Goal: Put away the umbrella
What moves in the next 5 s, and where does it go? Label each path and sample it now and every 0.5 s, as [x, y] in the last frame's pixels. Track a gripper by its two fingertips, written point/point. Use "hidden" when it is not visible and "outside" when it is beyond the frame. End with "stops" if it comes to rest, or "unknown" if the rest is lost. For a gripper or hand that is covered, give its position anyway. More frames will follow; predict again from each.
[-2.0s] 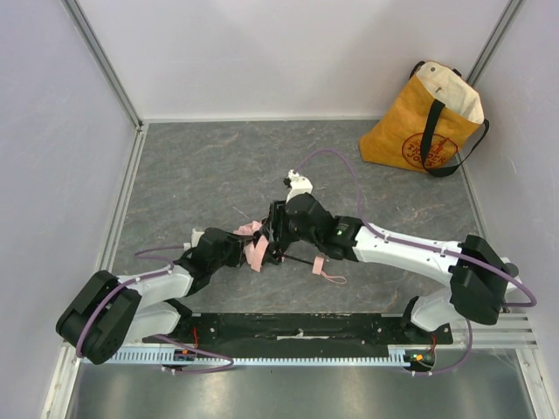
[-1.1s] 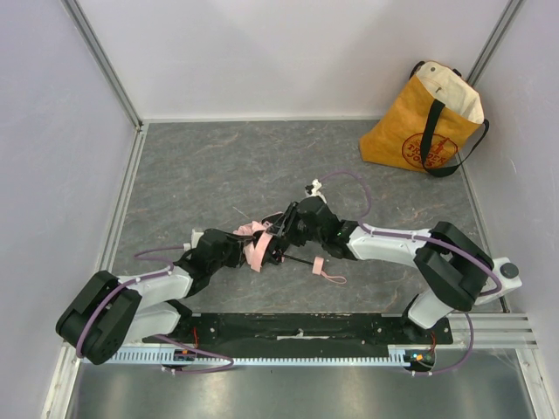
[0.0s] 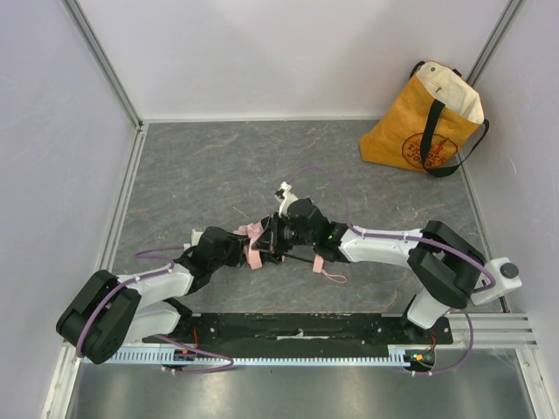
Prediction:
robot's left gripper: [250, 250]/[252, 238] [250, 250]/[252, 237] [248, 254]/[248, 242] [245, 251]/[246, 239] [245, 252]/[247, 240] [245, 251]/[247, 240] [246, 251]/[249, 240] [247, 254]/[248, 242] [247, 255]/[248, 244] [241, 251]/[242, 243] [239, 249]/[239, 229]
robot's right gripper: [255, 247]/[255, 247] [270, 290]/[270, 290] [260, 288]/[260, 288] [257, 282]/[260, 280] [274, 262]/[295, 242] [253, 236]/[266, 218] [253, 264]/[262, 241] [257, 254]/[263, 243] [256, 258]/[265, 242] [254, 252]/[258, 245] [251, 248]/[254, 243]

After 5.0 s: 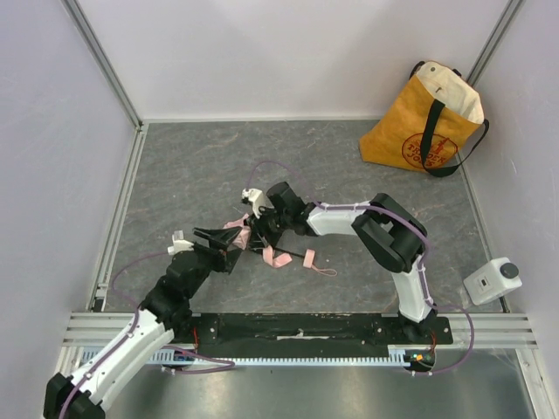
pink and black folding umbrella: [266, 246] [267, 247] [270, 247] [272, 246] [273, 245] [272, 250] [271, 255] stops
robot's left gripper: [240, 248]/[239, 228] [237, 262]/[243, 240] [245, 253]/[250, 233] [247, 248]/[251, 229] [247, 246]/[252, 228] [249, 248]/[255, 229] [250, 251]/[255, 236] [251, 249]/[256, 237] [249, 247]/[253, 237] [248, 251]/[253, 239] [249, 254]/[251, 242]
robot's right gripper: [252, 248]/[255, 243] [255, 252]/[257, 251] [260, 255]/[262, 256] [258, 248]/[260, 250] [258, 246]/[261, 248] [258, 247]/[261, 249] [257, 258]/[260, 257] [255, 256]/[267, 251] [262, 245]/[279, 228] [246, 268]/[259, 243] [248, 259]/[263, 240]

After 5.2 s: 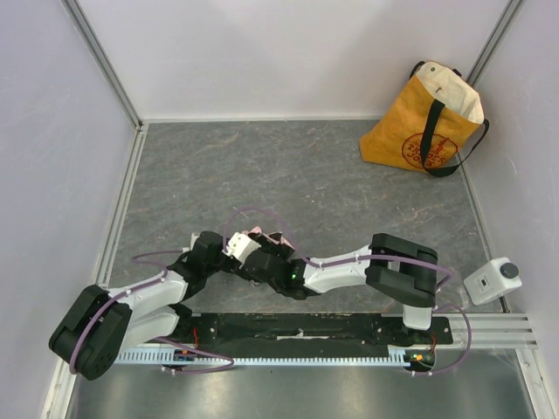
robot's left gripper: [249, 256]/[252, 244] [248, 259]/[251, 248] [249, 256]/[252, 241] [246, 255]/[253, 235] [251, 252]/[259, 232] [258, 252]/[265, 232] [260, 250]/[267, 231] [260, 247]/[264, 237] [257, 247]/[261, 239] [256, 249]/[259, 239] [253, 254]/[256, 242]
robot's right gripper: [252, 266]/[266, 245] [256, 260]/[263, 247] [259, 250]/[260, 248] [255, 251]/[256, 248] [261, 246]/[262, 245] [264, 246]/[265, 246] [264, 246]/[265, 246] [263, 254]/[264, 254] [263, 253]/[274, 245] [256, 266]/[270, 248] [260, 263]/[269, 249]

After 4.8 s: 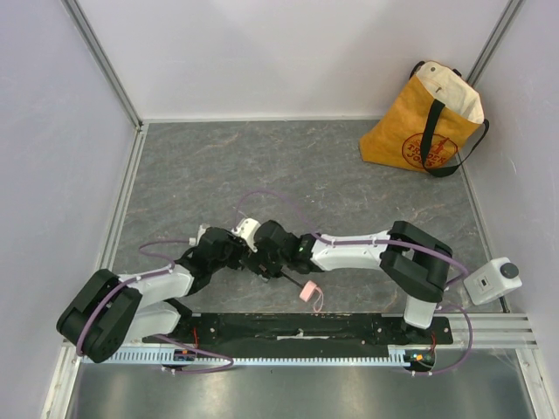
robot's right gripper: [257, 272]/[270, 250] [260, 262]/[265, 254] [262, 260]/[268, 252] [264, 268]/[267, 264] [260, 261]/[262, 264] [261, 258]/[268, 259] [276, 245]/[292, 231] [264, 249]/[275, 234] [262, 267]/[271, 252] [258, 271]/[268, 253] [260, 263]/[271, 248]

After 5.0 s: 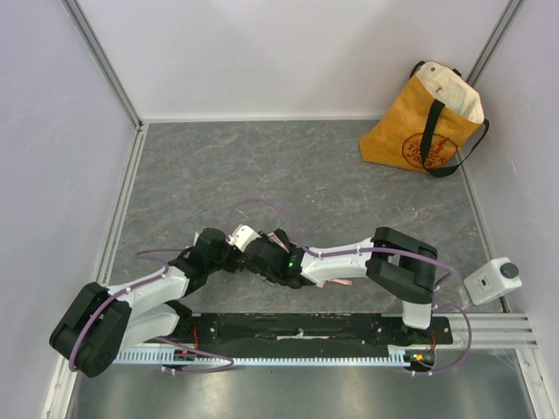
pink and black folding umbrella: [276, 260] [274, 258] [273, 254] [273, 252] [276, 256] [275, 261] [274, 265] [274, 266] [270, 263] [266, 260] [264, 258]
robot's left gripper: [253, 256]/[255, 249] [252, 259]/[254, 252] [244, 263]/[249, 239] [241, 262]/[248, 240] [250, 256]/[258, 235] [256, 251]/[262, 235] [257, 250]/[263, 237] [260, 242]/[263, 237] [252, 239]/[256, 234] [251, 231]/[255, 228] [255, 230]/[259, 228]
robot's right gripper: [260, 263]/[271, 248] [260, 264]/[267, 250] [255, 261]/[261, 248] [256, 254]/[262, 248] [261, 255]/[265, 256] [260, 252]/[264, 256] [260, 253]/[263, 260] [261, 254]/[263, 260] [266, 244]/[280, 240] [259, 262]/[270, 243] [266, 256]/[275, 241]

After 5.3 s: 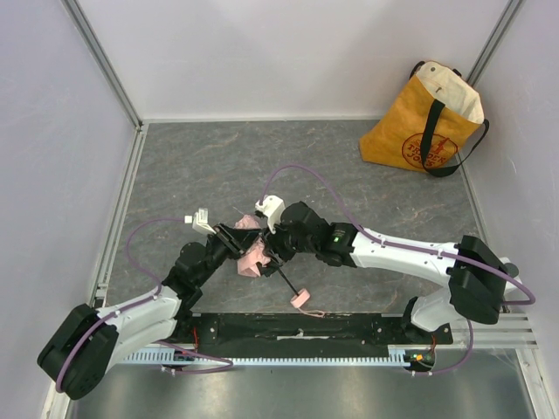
pink and black folding umbrella: [263, 257] [264, 258] [265, 258] [266, 261] [267, 256] [268, 257] [267, 258] [268, 254] [269, 243] [269, 229] [271, 223]
robot's left gripper: [257, 231]/[260, 229] [258, 232]/[262, 230] [260, 233]/[263, 231] [259, 236]/[263, 234] [260, 228]/[261, 225] [255, 232]/[256, 228] [256, 236]/[257, 231] [255, 234]/[256, 228] [255, 222]/[253, 216] [258, 206]/[254, 200] [260, 200]/[256, 195]
robot's right gripper: [266, 251]/[272, 243] [264, 250]/[273, 239] [274, 242]/[278, 238] [273, 246]/[282, 240] [288, 258]/[299, 250] [286, 238]/[309, 223] [263, 246]/[278, 229] [284, 238]/[309, 223] [302, 233]/[315, 244] [278, 240]/[282, 260] [276, 257]/[280, 271]

